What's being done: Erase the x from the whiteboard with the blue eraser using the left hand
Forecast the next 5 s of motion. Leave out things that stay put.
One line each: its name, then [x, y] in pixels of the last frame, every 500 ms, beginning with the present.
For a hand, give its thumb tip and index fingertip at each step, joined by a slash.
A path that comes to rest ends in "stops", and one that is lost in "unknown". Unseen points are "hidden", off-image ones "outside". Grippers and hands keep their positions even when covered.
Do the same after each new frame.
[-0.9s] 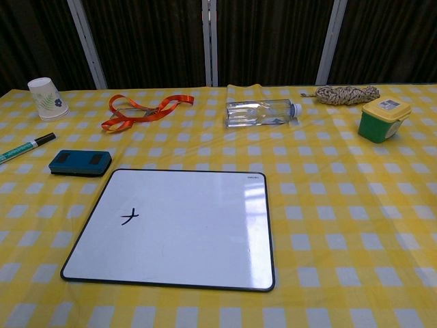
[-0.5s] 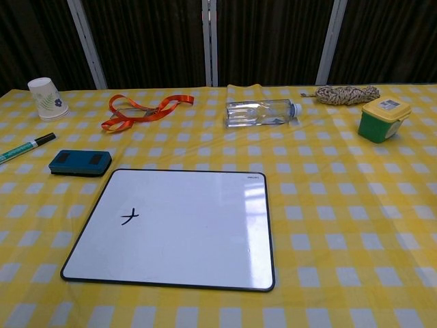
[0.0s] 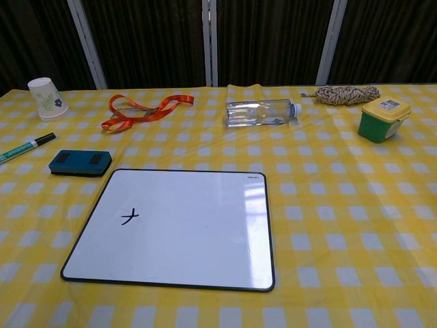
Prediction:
blue whiteboard eraser: [81, 163] [81, 163] [81, 163] [81, 163] [81, 162] [93, 156] [142, 148] [164, 175] [153, 204] [143, 212] [143, 204]
left robot hand: outside [23, 158]/[58, 107] [52, 163]/[83, 123] [75, 172]/[102, 140] [84, 175]/[107, 148] [103, 167]/[117, 142] [148, 163]/[164, 132] [168, 192]/[187, 158] [156, 221]/[177, 189] [147, 229]/[167, 198] [147, 222]/[167, 191]

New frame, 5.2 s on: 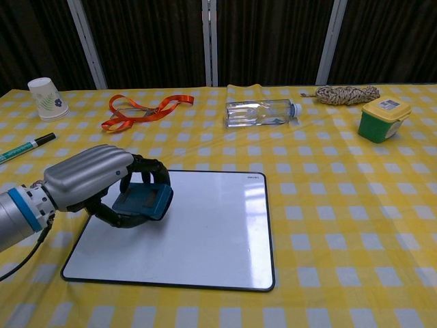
blue whiteboard eraser: [143, 201] [152, 197] [163, 207] [153, 207] [156, 212] [157, 216] [137, 200] [170, 205] [137, 178] [80, 153] [57, 176]
left robot hand: [147, 219]/[167, 188] [157, 214]/[176, 184] [167, 225]/[187, 193] [157, 225]/[177, 193] [161, 230]/[181, 198] [163, 235]/[183, 203] [144, 216]/[162, 187] [176, 222]/[195, 191] [145, 195]/[162, 164] [88, 168]/[103, 140] [56, 192]/[78, 156]

